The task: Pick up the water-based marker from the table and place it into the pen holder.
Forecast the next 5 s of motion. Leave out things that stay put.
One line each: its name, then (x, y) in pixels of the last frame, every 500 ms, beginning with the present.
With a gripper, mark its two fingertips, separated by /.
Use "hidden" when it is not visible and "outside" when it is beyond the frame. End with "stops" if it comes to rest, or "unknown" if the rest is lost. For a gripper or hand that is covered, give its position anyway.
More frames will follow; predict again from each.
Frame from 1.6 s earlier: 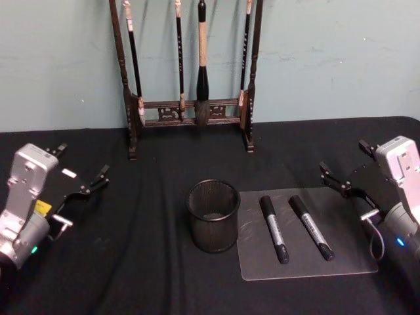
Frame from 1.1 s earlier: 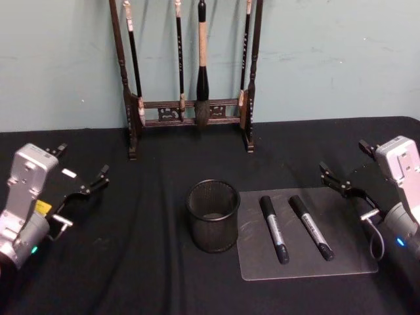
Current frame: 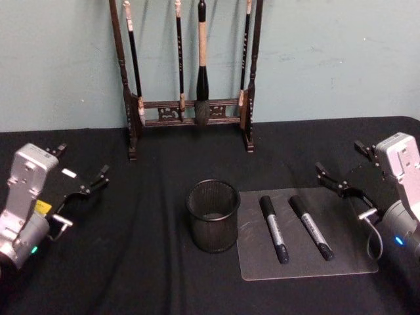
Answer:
black marker with white label: (312, 228) (312, 228) (312, 228) (312, 228) (312, 228) (312, 228) (312, 228) (310, 227) (309, 219) (309, 192) (296, 159)
robot's right gripper: (321, 167)/(358, 146) (304, 183)/(338, 163) (297, 203)/(328, 184) (294, 217)/(324, 199) (291, 226)/(321, 208) (290, 231)/(320, 211) (291, 230)/(319, 212) (297, 225)/(312, 216) (302, 222)/(309, 218) (305, 187)/(312, 183) (291, 151)/(298, 146)

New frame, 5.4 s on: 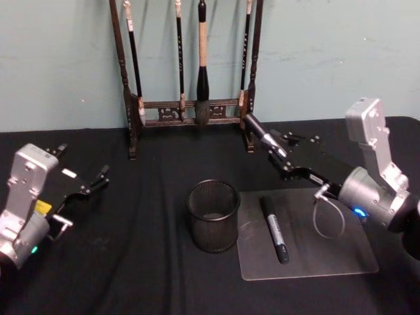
black marker with white label: (273, 144) (236, 138) (203, 149) (195, 162) (194, 172) (194, 173) (209, 207) stops
robot's right gripper: (265, 141)/(271, 136) (229, 137)/(234, 131) (196, 149)/(201, 143) (189, 162)/(194, 156) (188, 173)/(193, 167) (188, 174)/(193, 168) (181, 180)/(197, 160) (178, 185)/(201, 156) (202, 159)/(229, 133) (243, 163)/(273, 141) (257, 199)/(287, 179)

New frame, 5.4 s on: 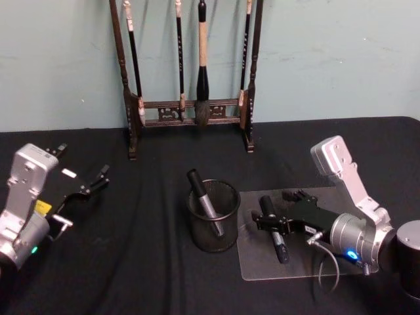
black marker with white label: (274, 229) (274, 229) (274, 229) (274, 229) (274, 229) (272, 227) (270, 226) (269, 207) (267, 175) (248, 159) (217, 155)
robot's right gripper: (256, 216)/(285, 196) (255, 228)/(284, 208) (253, 233)/(282, 211) (253, 234)/(282, 213) (254, 234)/(282, 213) (260, 228)/(275, 217) (266, 225)/(271, 221) (266, 209)/(272, 205) (265, 171)/(271, 166) (242, 153)/(249, 148) (211, 153)/(217, 147)

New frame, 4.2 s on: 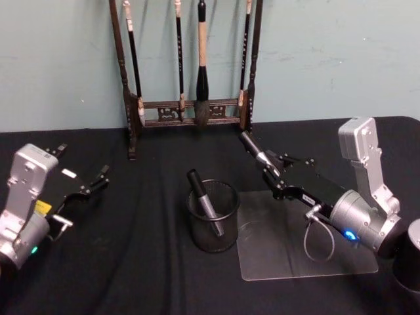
black marker with white label: (266, 162) (236, 158) (209, 156) (200, 163) (198, 173) (208, 194) (214, 207) stops
robot's right gripper: (261, 161)/(268, 157) (230, 152)/(236, 147) (203, 156)/(209, 151) (196, 165)/(201, 160) (193, 170)/(199, 164) (192, 170)/(200, 162) (184, 176)/(206, 157) (185, 175)/(212, 150) (222, 155)/(253, 132) (261, 175)/(293, 156) (264, 197)/(295, 180)

